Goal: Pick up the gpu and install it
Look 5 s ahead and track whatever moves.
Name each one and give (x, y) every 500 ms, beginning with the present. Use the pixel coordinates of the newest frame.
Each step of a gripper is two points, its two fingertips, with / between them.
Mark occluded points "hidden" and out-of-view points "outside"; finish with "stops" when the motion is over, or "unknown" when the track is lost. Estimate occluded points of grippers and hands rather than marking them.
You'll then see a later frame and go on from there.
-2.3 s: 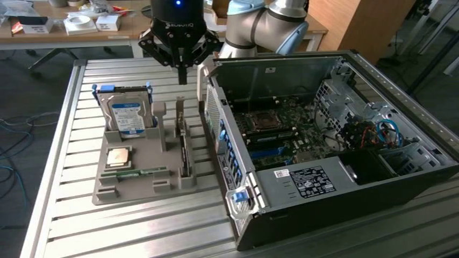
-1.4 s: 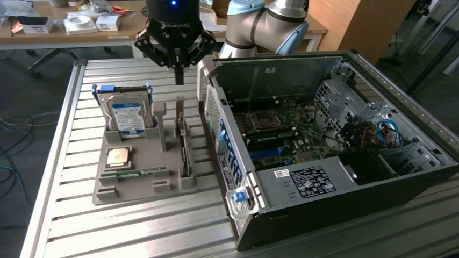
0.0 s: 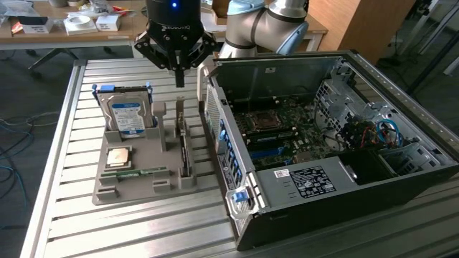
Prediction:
gripper: (180, 85)/(180, 85) (180, 88)/(180, 88) (181, 90)/(181, 90) (181, 93)/(180, 93) (181, 93)/(180, 93) (181, 93)/(180, 93) (181, 93)/(180, 93) (186, 93)/(175, 93) (190, 92)/(171, 93) stops

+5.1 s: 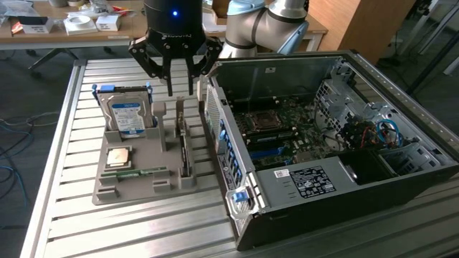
gripper: (190, 93)/(171, 94) (190, 94)/(171, 96) (190, 98)/(172, 99) (190, 100)/(172, 102) (190, 103)/(172, 104) (190, 105)/(172, 106) (190, 106)/(173, 107) (190, 106)/(173, 107) (190, 107)/(173, 108) stops

